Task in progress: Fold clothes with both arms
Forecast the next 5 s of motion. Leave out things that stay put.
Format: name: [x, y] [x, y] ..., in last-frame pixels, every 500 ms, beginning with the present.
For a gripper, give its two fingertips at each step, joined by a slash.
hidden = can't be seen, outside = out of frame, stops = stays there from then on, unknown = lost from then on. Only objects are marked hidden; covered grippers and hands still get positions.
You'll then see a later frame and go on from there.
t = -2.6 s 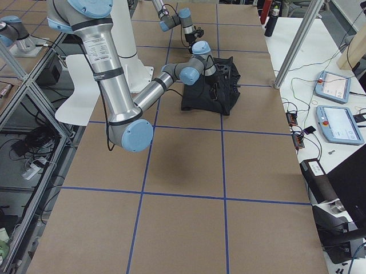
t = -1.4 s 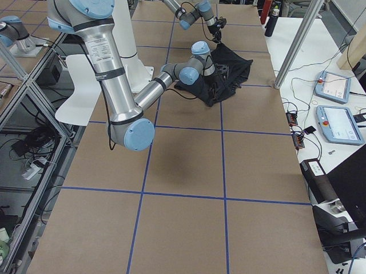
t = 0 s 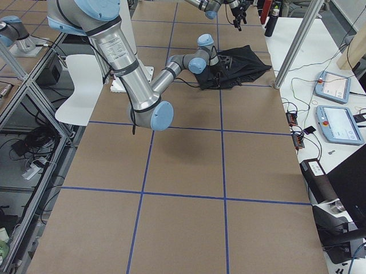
black garment: [233, 68] [233, 68] [233, 68] [233, 68] [233, 68] [233, 68] [233, 67] [225, 70] [218, 73] [217, 74] [217, 75]
robot's right gripper: [221, 79]/[219, 89] [227, 77]/[225, 87] [226, 81]/[224, 88] [226, 84]/[225, 89] [227, 86]/[226, 91] [227, 86]/[226, 87] [226, 85]/[226, 85] [213, 84]/[213, 84] [198, 82]/[197, 82] [198, 85]/[198, 85] [198, 86]/[198, 87]

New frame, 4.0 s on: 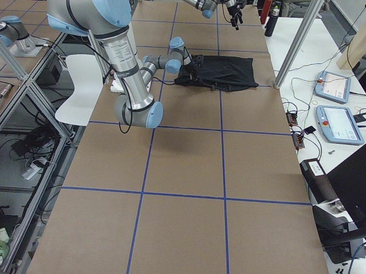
black garment: [218, 73] [217, 74] [217, 75] [217, 75] [217, 75] [217, 75] [216, 75] [214, 76] [213, 76] [211, 77] [209, 78]
robot's right gripper: [198, 81]/[198, 82] [197, 85]/[197, 85] [198, 86]/[198, 87] [200, 76]/[199, 83] [194, 70]/[192, 80] [186, 75]/[185, 81] [183, 79]/[182, 83] [184, 80]/[184, 80] [184, 83]/[184, 83] [175, 87]/[175, 87] [176, 84]/[175, 89]

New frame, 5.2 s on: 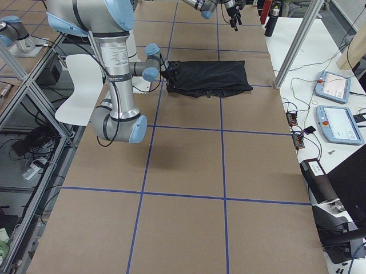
robot's left gripper: [240, 26]/[237, 32] [228, 35]/[225, 40] [199, 48]/[197, 50] [181, 55]/[180, 58] [176, 58]/[175, 62] [172, 60]/[171, 64] [172, 62]/[171, 65] stops
robot's right gripper: [182, 81]/[181, 90] [193, 81]/[192, 92] [194, 84]/[192, 96] stops

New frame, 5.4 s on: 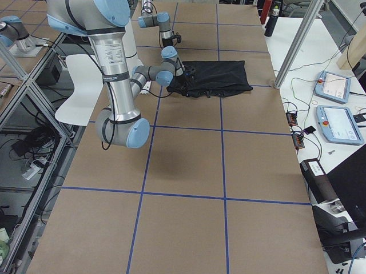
black garment: [209, 78] [209, 78] [209, 78] [209, 78] [209, 78] [209, 78] [209, 78] [209, 78] [209, 78] [204, 77] [198, 75]
robot's left gripper: [172, 64]/[172, 64] [172, 64]/[172, 64] [172, 64]/[172, 64] [172, 64]/[172, 64] [172, 64]/[172, 64] [172, 64]/[172, 64] [171, 64]/[171, 64] [171, 64]/[171, 64] [171, 64]/[171, 64] [172, 63]/[172, 63] [170, 50]/[170, 50]
robot's right gripper: [190, 86]/[189, 97] [188, 82]/[185, 92] [184, 86]/[181, 94] [184, 88]/[182, 93] [183, 90]/[182, 94] [183, 90]/[181, 95] [183, 90]/[182, 94] [183, 91]/[182, 95] [183, 91]/[182, 92] [182, 84]/[182, 84] [176, 74]/[176, 74]

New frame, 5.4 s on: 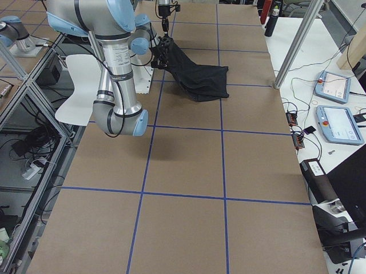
black garment: [193, 74] [196, 75] [199, 77] [202, 78] [204, 80] [207, 81] [209, 82] [212, 82] stops
robot's left gripper: [166, 38]/[166, 38] [176, 46]/[176, 46] [191, 48]/[191, 48] [204, 48]/[204, 48] [213, 53]/[213, 53] [218, 59]/[218, 59] [221, 61]/[221, 61] [223, 61]/[223, 61] [224, 59]/[224, 61] [227, 46]/[225, 52] [227, 42]/[224, 48]
robot's right gripper: [168, 68]/[168, 68] [174, 69]/[174, 69] [186, 71]/[186, 72] [194, 76]/[194, 76] [203, 78]/[202, 78] [211, 81]/[211, 82] [217, 83]/[217, 83] [220, 86]/[220, 86] [224, 83]/[223, 87] [225, 69]/[221, 79] [215, 71]/[213, 79]

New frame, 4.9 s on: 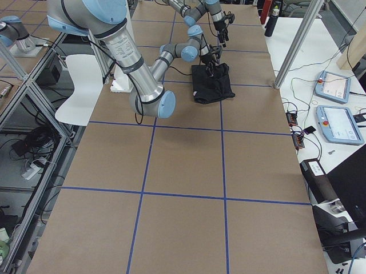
robot's left gripper: [227, 42]/[224, 48] [227, 41]/[224, 47] [227, 41]/[224, 46] [226, 41]/[224, 46] [226, 40]/[224, 46] [224, 38]/[221, 44] [222, 23]/[218, 30] [223, 4]/[218, 11] outside/[220, 1] outside outside
robot's right gripper: [216, 70]/[213, 79] [214, 79]/[214, 80] [226, 87]/[226, 87] [238, 88]/[238, 88] [237, 81]/[237, 87] [233, 82]/[233, 91] [222, 87]/[223, 96] [216, 105]/[219, 117] [203, 143]/[208, 159] [175, 173]/[176, 192] [174, 174]/[174, 194]

